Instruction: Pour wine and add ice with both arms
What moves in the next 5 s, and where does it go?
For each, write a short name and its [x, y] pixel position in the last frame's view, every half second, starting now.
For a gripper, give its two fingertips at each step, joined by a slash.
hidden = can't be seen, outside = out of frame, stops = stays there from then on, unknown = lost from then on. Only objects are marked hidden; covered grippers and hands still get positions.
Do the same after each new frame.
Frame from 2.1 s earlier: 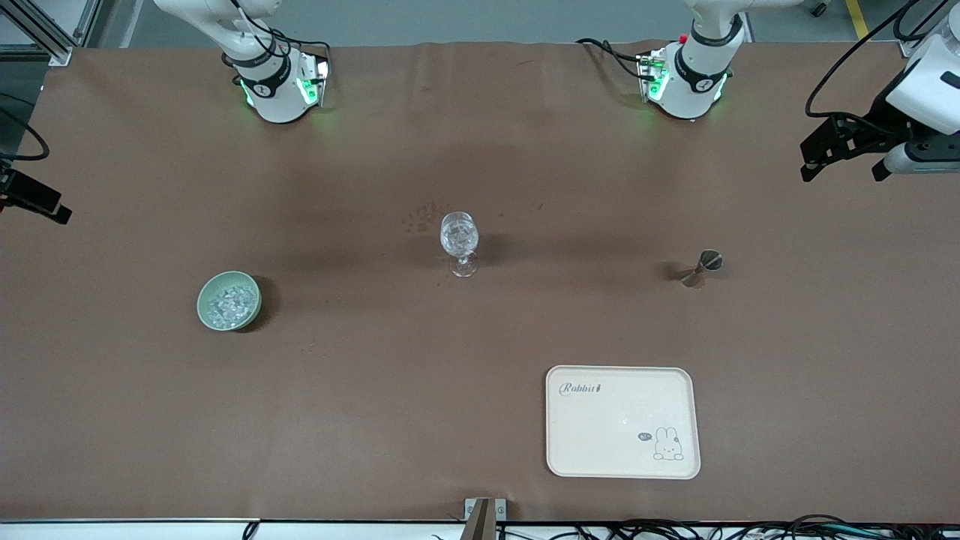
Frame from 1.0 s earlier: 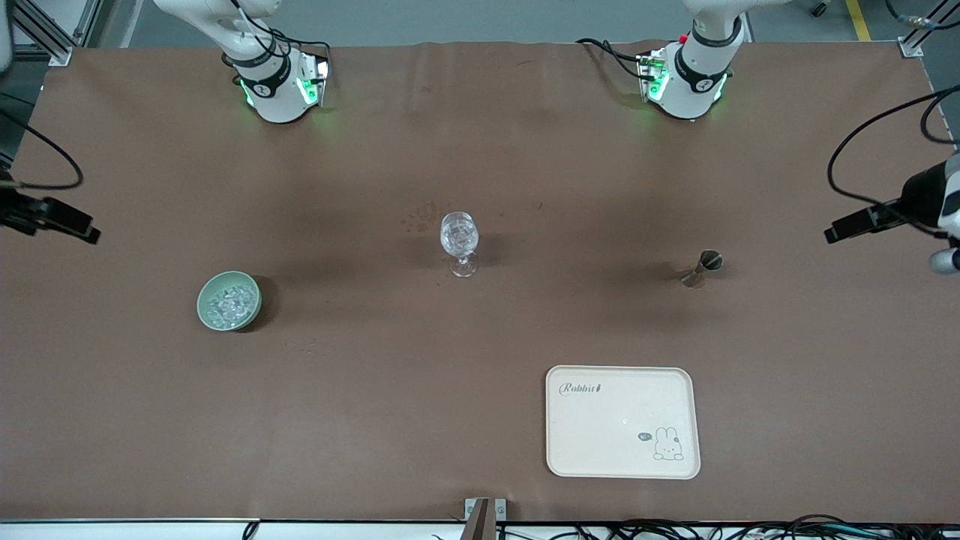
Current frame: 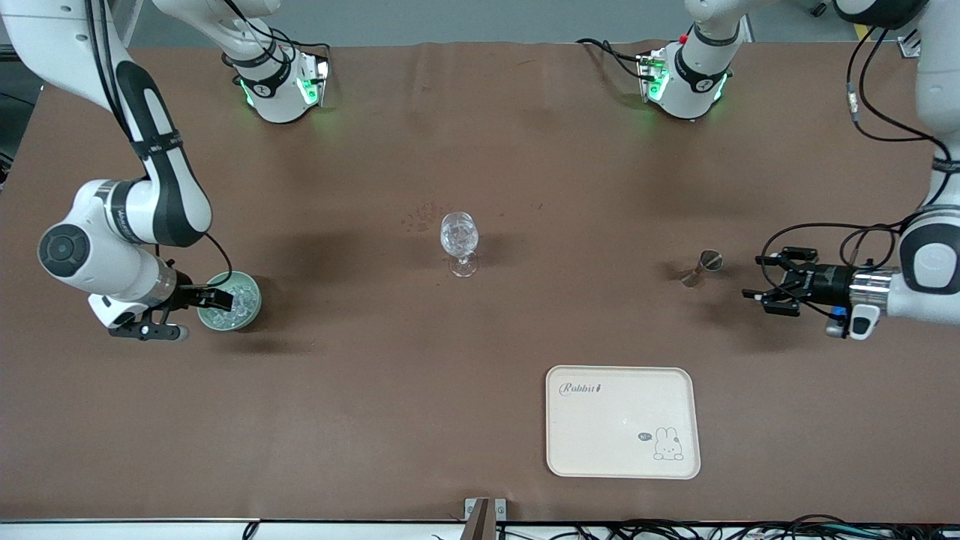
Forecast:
steel jigger: [702, 268] [702, 268] [702, 268] [701, 269] [699, 269] [696, 270] [660, 272] [604, 272] [504, 231] [480, 216] [472, 219]
robot's left gripper: [745, 291]/[757, 261] [708, 291]/[718, 261] [696, 288]/[704, 262] [691, 285]/[698, 263] [689, 278]/[694, 261] [687, 274]/[689, 266] [649, 283]/[652, 275] [595, 279]/[599, 269] [499, 239]/[502, 228] [484, 222]/[486, 212] [479, 229]/[481, 218]
robot's right gripper: [186, 304]/[226, 306] [204, 306]/[231, 307] [210, 305]/[234, 306] [211, 305]/[233, 305] [217, 304]/[230, 304] [213, 305]/[225, 305] [165, 315]/[178, 316] [75, 275]/[92, 276] [26, 217]/[45, 219] [33, 213]/[51, 215] [38, 213]/[56, 215]

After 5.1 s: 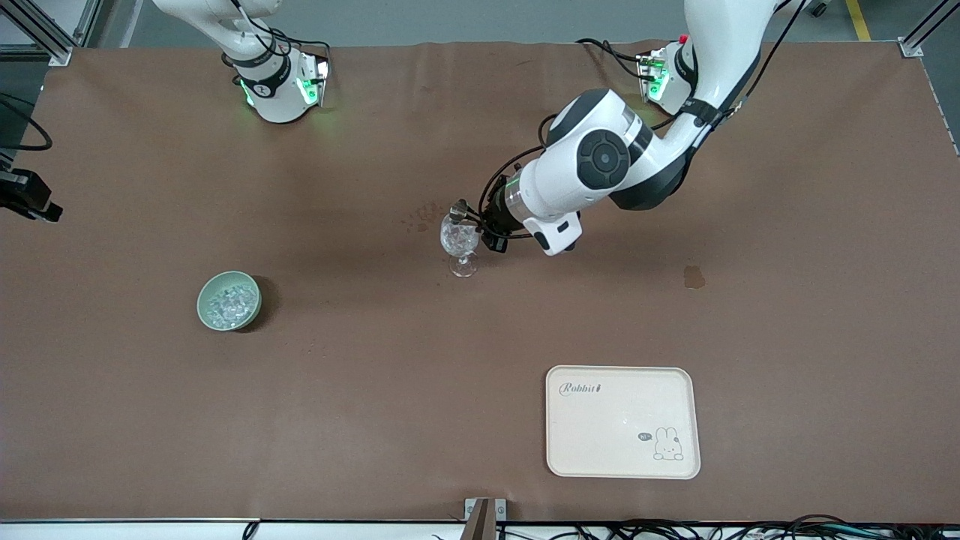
steel jigger: [471, 220] [475, 224] [479, 228] [484, 232] [493, 231] [499, 230] [497, 230] [493, 229] [493, 230] [493, 230] [518, 254]
robot's left gripper: [479, 229]/[481, 219] [487, 239]/[488, 229] [488, 243]/[489, 234] [490, 245]/[491, 236] [492, 237]/[494, 228] [498, 238]/[501, 229] [494, 237]/[497, 228] [490, 237]/[493, 229] [492, 240]/[495, 232] [492, 240]/[495, 232] [487, 234]/[488, 225]

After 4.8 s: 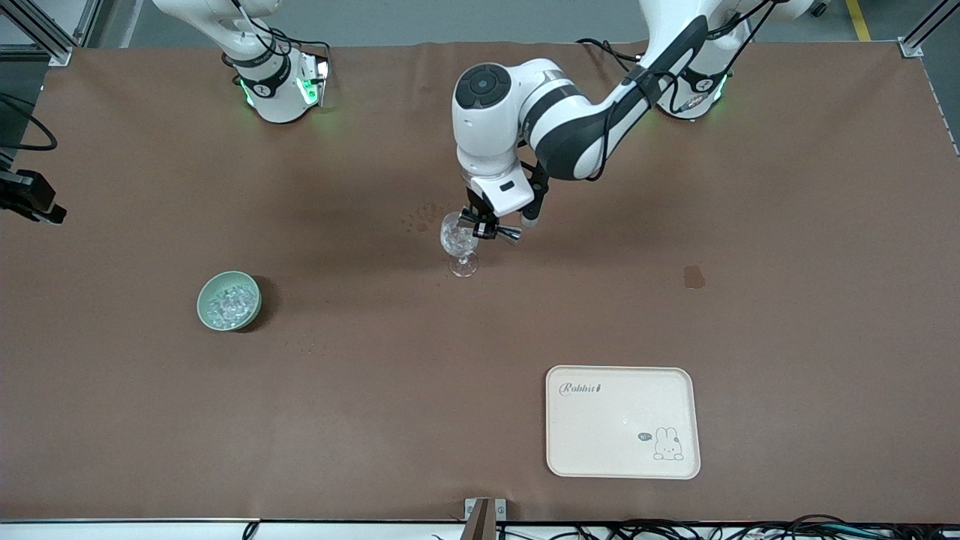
steel jigger: [492, 228] [549, 286] [606, 343] [657, 396] [667, 415] [662, 414] stops
robot's left gripper: [489, 234]/[492, 226] [514, 267]/[514, 257] [601, 354]/[598, 343] [659, 402]/[655, 391] [660, 426]/[655, 416] [654, 425]/[649, 415] [657, 427]/[648, 411] [711, 428]/[691, 384] [758, 385]/[753, 339] [759, 330]/[782, 290] [754, 272]/[808, 256]
robot's right gripper: [43, 215]/[61, 217] [112, 213]/[129, 215] [292, 180]/[308, 185] [421, 201]/[434, 207] [444, 210]/[456, 216] [449, 212]/[461, 217] [449, 212]/[464, 220] [444, 212]/[467, 223] [365, 216]/[414, 236] [90, 216]/[156, 234] outside/[33, 215]

